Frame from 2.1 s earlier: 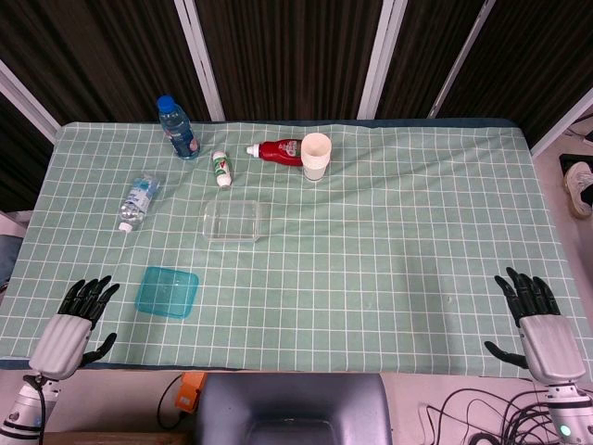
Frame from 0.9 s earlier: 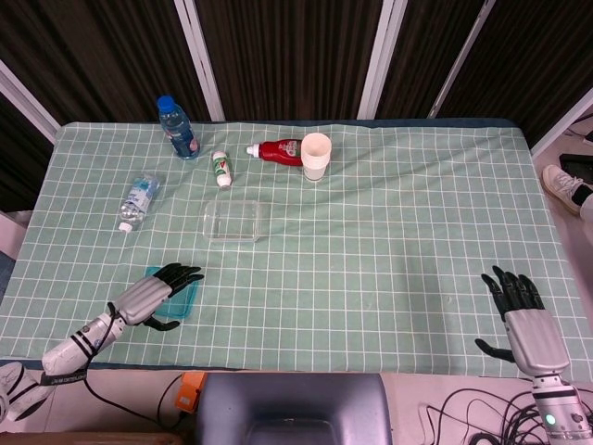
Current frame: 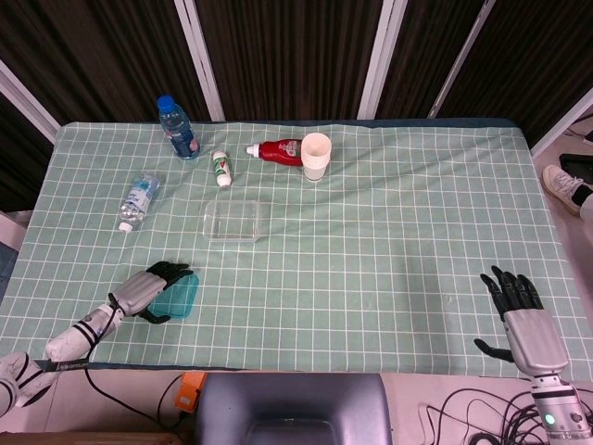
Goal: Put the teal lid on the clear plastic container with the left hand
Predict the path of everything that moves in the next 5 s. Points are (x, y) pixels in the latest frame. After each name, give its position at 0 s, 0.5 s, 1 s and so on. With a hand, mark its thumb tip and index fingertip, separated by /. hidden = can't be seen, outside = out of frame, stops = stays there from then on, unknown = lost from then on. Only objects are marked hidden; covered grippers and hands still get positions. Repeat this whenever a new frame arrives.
teal plastic lid: (167, 292) (167, 292) (167, 293) (166, 290) (173, 265) (186, 227) (216, 223) (225, 220) (231, 220) (228, 219) (225, 221)
left robot hand: (170, 317)/(193, 272) (170, 319)/(192, 273) (169, 318)/(191, 273) (168, 316)/(189, 268) (176, 294)/(194, 240) (194, 255)/(200, 200) (226, 249)/(232, 196) (235, 245)/(244, 195) (239, 244)/(253, 196) (236, 243)/(249, 195) (233, 244)/(246, 197)

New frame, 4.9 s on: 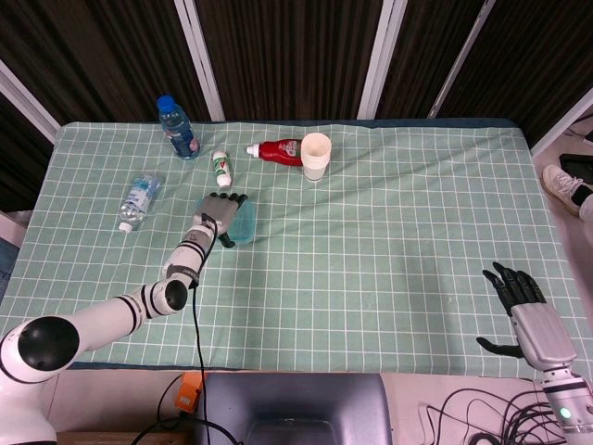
left robot hand: (233, 244)/(246, 197) (232, 246)/(246, 198) (232, 247)/(246, 199) (232, 248)/(247, 201) (230, 250)/(244, 203) (232, 249)/(246, 201) (246, 239)/(264, 194) (235, 248)/(250, 204) (221, 249)/(235, 206) (232, 250)/(244, 209) (233, 250)/(246, 210)

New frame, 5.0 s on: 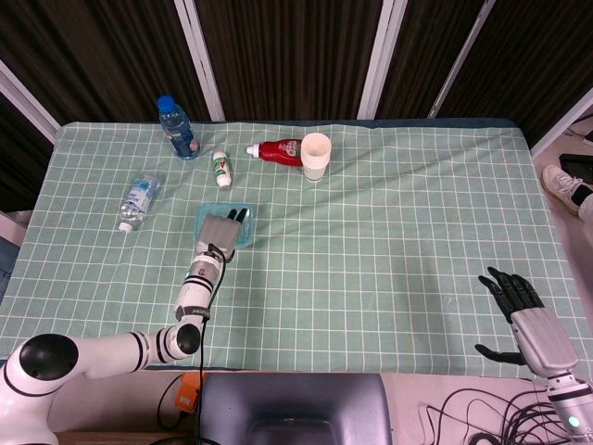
left robot hand: (233, 250)/(246, 210) (232, 252)/(245, 211) (235, 252)/(248, 211) (226, 258)/(241, 215) (217, 268)/(233, 225) (212, 271)/(227, 229) (206, 272)/(222, 230) (205, 271)/(221, 230) (206, 271)/(221, 230) (206, 270)/(221, 229) (209, 268)/(227, 222)

